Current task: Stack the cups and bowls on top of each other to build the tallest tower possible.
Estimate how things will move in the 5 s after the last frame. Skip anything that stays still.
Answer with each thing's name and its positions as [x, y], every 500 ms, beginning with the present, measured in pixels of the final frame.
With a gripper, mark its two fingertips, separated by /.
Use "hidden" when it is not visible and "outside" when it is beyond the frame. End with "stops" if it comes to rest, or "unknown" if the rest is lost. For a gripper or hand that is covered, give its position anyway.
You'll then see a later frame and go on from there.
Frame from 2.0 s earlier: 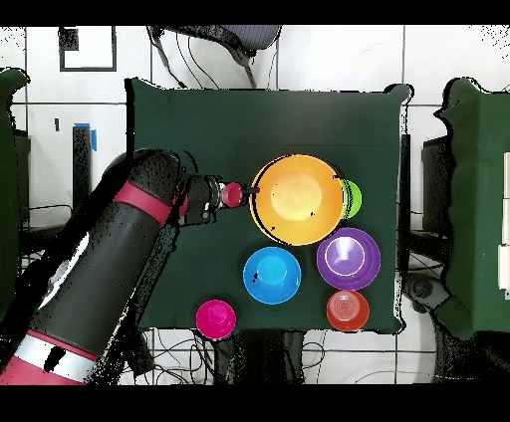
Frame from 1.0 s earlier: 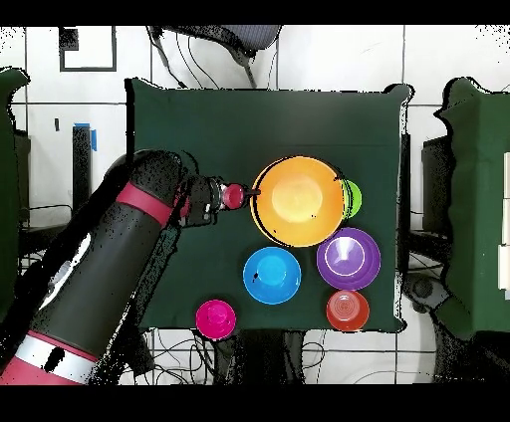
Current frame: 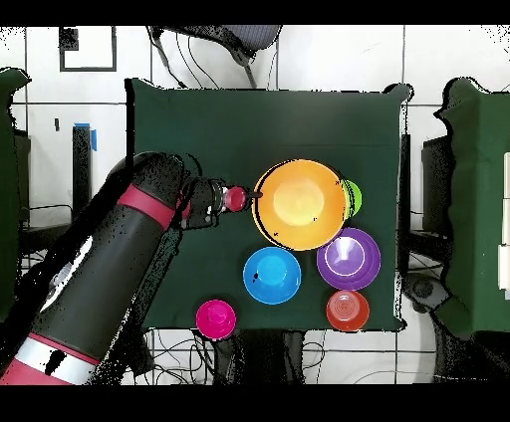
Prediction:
gripper: [259, 193]/[259, 193] [261, 196]/[261, 196] [261, 197]/[261, 197] [261, 197]/[261, 197] [261, 197]/[261, 197] [258, 195]/[264, 196] [257, 193]/[268, 196] [259, 191]/[269, 194] [259, 190]/[269, 193] [256, 188]/[267, 190] [251, 189]/[262, 191]

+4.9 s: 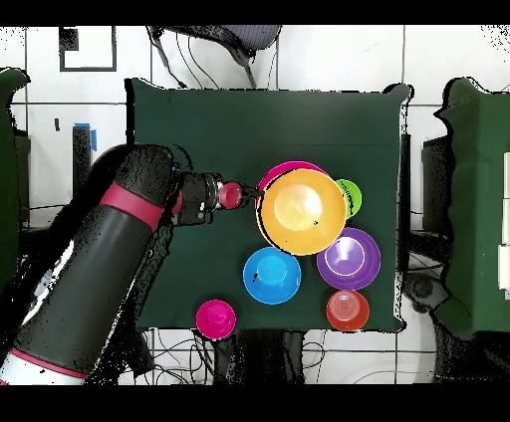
gripper: [252, 189]/[262, 191] [246, 187]/[256, 190] [224, 177]/[236, 181] [206, 172]/[219, 177] [202, 162]/[216, 167] [195, 161]/[209, 167] [188, 156]/[202, 163] [191, 155]/[205, 162] [192, 154]/[206, 160] [185, 143]/[199, 150] [192, 163]/[206, 169]

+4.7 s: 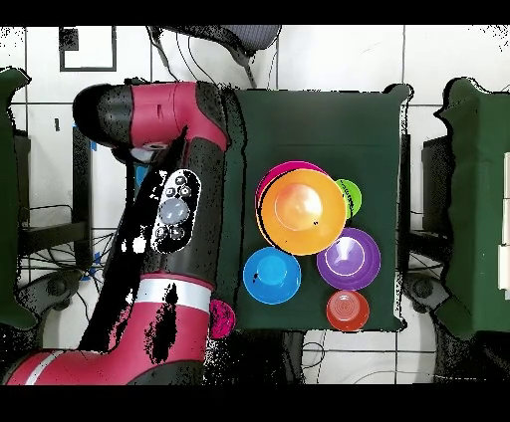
gripper: [184, 149]/[199, 156] [202, 179]/[216, 185] [220, 203]/[235, 211] [220, 202]/[236, 211] [235, 162]/[253, 171] [296, 123]/[317, 131] [352, 111]/[376, 115] [383, 116]/[407, 119] [403, 126]/[425, 129] [419, 138]/[440, 140] [423, 162]/[442, 167]

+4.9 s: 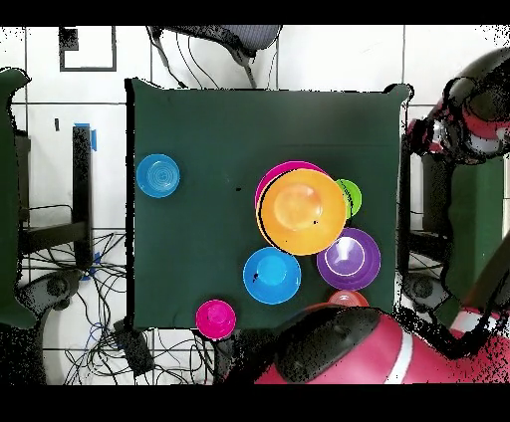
gripper: [423, 152]/[443, 156] [421, 193]/[439, 198] [411, 232]/[427, 239] [399, 253]/[414, 260] [380, 265]/[394, 272] [361, 276]/[375, 282] [356, 285]/[369, 289] [358, 288]/[372, 291] [363, 283]/[376, 285] [367, 274]/[380, 276] [368, 269]/[380, 270]

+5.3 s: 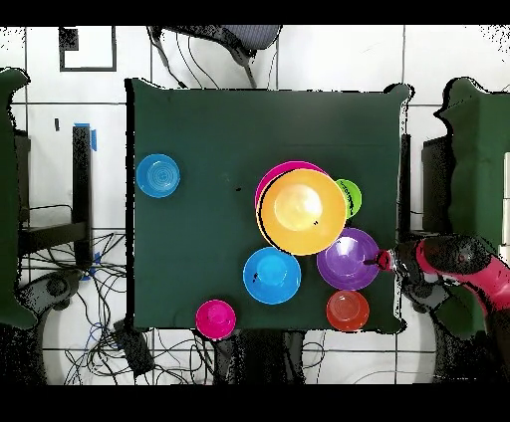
purple bowl: [348, 259] [348, 259] [350, 260] [353, 261] [356, 259] [363, 256] [370, 252] [381, 250] [395, 247] [409, 238] [422, 229]
gripper: [368, 263]/[379, 264] [371, 263]/[382, 262] [372, 263]/[381, 261] [376, 259]/[376, 259] [380, 256]/[380, 256] [387, 255]/[387, 255] [394, 257]/[394, 257] [407, 254]/[407, 254] [422, 250]/[422, 250] [435, 243]/[435, 243] [453, 229]/[453, 229]

